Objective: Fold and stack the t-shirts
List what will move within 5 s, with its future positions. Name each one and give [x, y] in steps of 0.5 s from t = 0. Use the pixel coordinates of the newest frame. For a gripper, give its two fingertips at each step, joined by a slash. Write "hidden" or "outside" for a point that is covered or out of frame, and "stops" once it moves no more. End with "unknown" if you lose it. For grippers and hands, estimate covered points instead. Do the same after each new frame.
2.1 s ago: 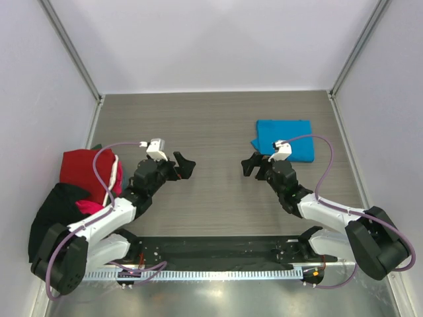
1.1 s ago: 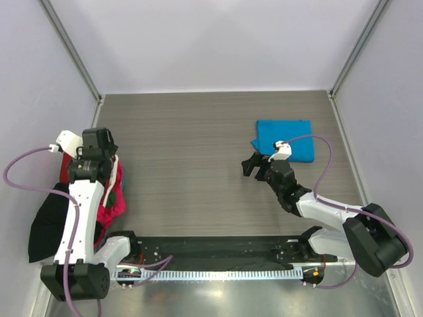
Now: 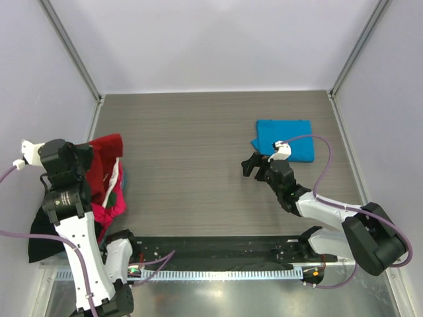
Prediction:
red t-shirt: [93, 168] [150, 152] [212, 132] [189, 156] stops
folded blue t-shirt: [284, 141] [284, 141] [284, 141] [284, 141] [284, 141] [284, 141] [284, 141] [288, 141] [303, 143] [315, 145] [315, 145]
robot's left gripper: [87, 144]/[87, 144] [176, 104]/[176, 104] [152, 114]/[153, 114] [145, 161]/[159, 144] [156, 160]/[171, 149] [157, 159]/[173, 149] [158, 158]/[174, 149] [158, 158]/[174, 149] [159, 158]/[175, 149] [169, 160]/[186, 155] [176, 160]/[192, 157]
robot's right gripper: [243, 163]/[262, 165] [243, 162]/[262, 165] [246, 161]/[265, 164] [246, 150]/[261, 153] [246, 143]/[253, 144] [257, 142]/[263, 144] [249, 136]/[255, 138] [254, 137]/[259, 138] [282, 139]/[288, 141] [243, 143]/[250, 144] [231, 154]/[237, 154]

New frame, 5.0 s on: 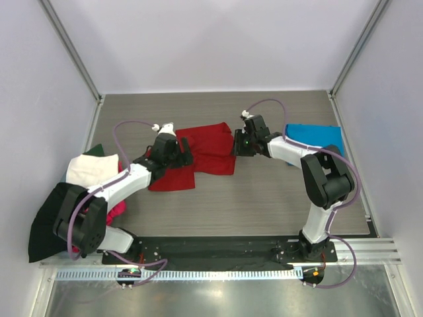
red t-shirt: [189, 156] [189, 156] [188, 157] [185, 161] [184, 162] [184, 162] [185, 163] [189, 164] [199, 158] [211, 140] [209, 119]
robot's left gripper: [176, 160]/[192, 157] [181, 163]/[193, 162] [180, 162]/[180, 162] [170, 158]/[170, 158] [173, 161]/[173, 161] [171, 162]/[177, 161] [172, 161]/[178, 160] [176, 162]/[176, 162] [157, 151]/[157, 151] [138, 105]/[138, 105] [83, 91]/[83, 91]
robot's right gripper: [231, 154]/[237, 154] [228, 158]/[234, 158] [230, 158]/[231, 158] [238, 154]/[241, 155] [227, 157]/[233, 157] [219, 150]/[226, 150] [231, 154]/[231, 154] [232, 156]/[232, 156] [256, 141]/[256, 141] [278, 100]/[278, 100] [326, 73]/[326, 73]

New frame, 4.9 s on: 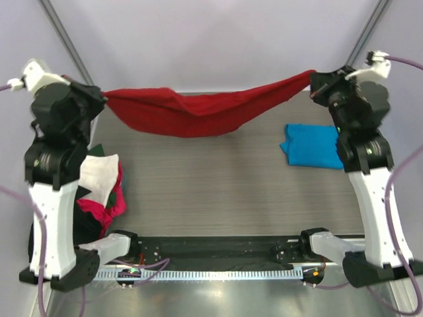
red t-shirt: [202, 111] [241, 153] [211, 163] [207, 153] [207, 153] [207, 153] [207, 153] [208, 153] [220, 150] stops
robot's left gripper: [96, 86]/[96, 86] [78, 88]/[78, 88] [129, 114]/[129, 114] [129, 130]/[142, 113] [128, 156]/[136, 136] [131, 155]/[140, 135] [132, 163]/[141, 143] [138, 161]/[148, 142] [141, 162]/[152, 144] [142, 165]/[154, 148] [144, 167]/[157, 150]
robot's right gripper: [313, 74]/[313, 74] [377, 47]/[377, 47] [273, 66]/[273, 66] [254, 79]/[271, 88] [265, 119]/[282, 129] [251, 152]/[266, 158] [259, 167]/[269, 172] [261, 168]/[266, 170] [274, 145]/[284, 151] [257, 179]/[269, 182] [256, 214]/[268, 217]

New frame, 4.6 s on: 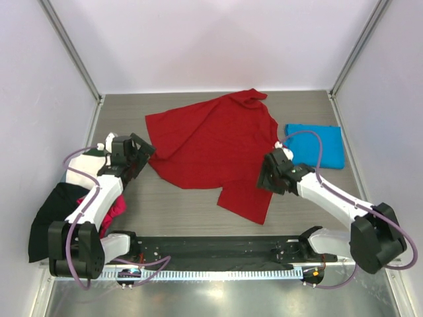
red t-shirt: [223, 149] [223, 149] [223, 149] [219, 142] [222, 136] [222, 135] [222, 136] [221, 136] [219, 133] stops
robot's left gripper: [142, 165]/[154, 148] [144, 167]/[157, 151] [145, 167]/[158, 151] [151, 164]/[168, 150] [160, 163]/[177, 152] [161, 168]/[177, 160] [166, 169]/[166, 169] [160, 156]/[160, 156] [162, 133]/[171, 125] [148, 155]/[154, 148] [152, 154]/[156, 149]
robot's right gripper: [258, 186]/[270, 190] [257, 216]/[268, 218] [258, 220]/[259, 220] [258, 158]/[258, 158] [297, 144]/[297, 144] [293, 143]/[293, 143] [291, 143]/[291, 143] [290, 142]/[290, 142] [288, 145]/[288, 145] stops

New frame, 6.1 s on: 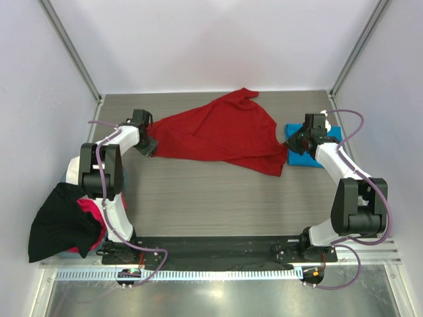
red t-shirt: [220, 133] [220, 133] [218, 136] [214, 143] [209, 151] [211, 145] [232, 127] [259, 141] [242, 149] [218, 79] [230, 79]
robot's left gripper: [153, 154]/[153, 153] [151, 149]/[151, 149] [149, 155]/[149, 155] [141, 176]/[141, 176] [142, 204]/[142, 204] [143, 185]/[143, 185] [127, 88]/[127, 88] [75, 83]/[75, 83] [138, 79]/[138, 79] [115, 40]/[115, 40] [133, 75]/[133, 75]
robot's right gripper: [286, 144]/[286, 144] [286, 144]/[286, 144] [289, 140]/[289, 140] [292, 152]/[292, 152] [292, 164]/[292, 164] [284, 161]/[284, 161] [311, 76]/[311, 76] outside [312, 34]/[312, 34] [312, 7]/[312, 7] [295, 60]/[295, 60]

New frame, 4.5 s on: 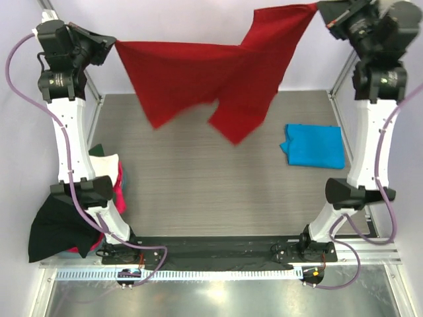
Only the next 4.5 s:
red t-shirt: [217, 74] [230, 82] [219, 127] [218, 137] [220, 136] [220, 132] [221, 129] stops
robot's left gripper: [115, 38]/[115, 38] [135, 84]/[135, 84] [143, 149]/[143, 149] [142, 176]/[142, 176] [144, 169]/[144, 169] [148, 152]/[148, 152] [147, 142]/[147, 142] [147, 138]/[147, 138] [149, 137]/[149, 137] [147, 141]/[154, 130]
robot's right gripper: [316, 4]/[316, 4] [293, 68]/[293, 68] [288, 132]/[288, 132] [282, 164]/[282, 164] [286, 142]/[286, 142] [283, 126]/[283, 126] [279, 112]/[279, 112] [277, 109]/[277, 109] [276, 105]/[276, 105] [271, 110]/[281, 119]

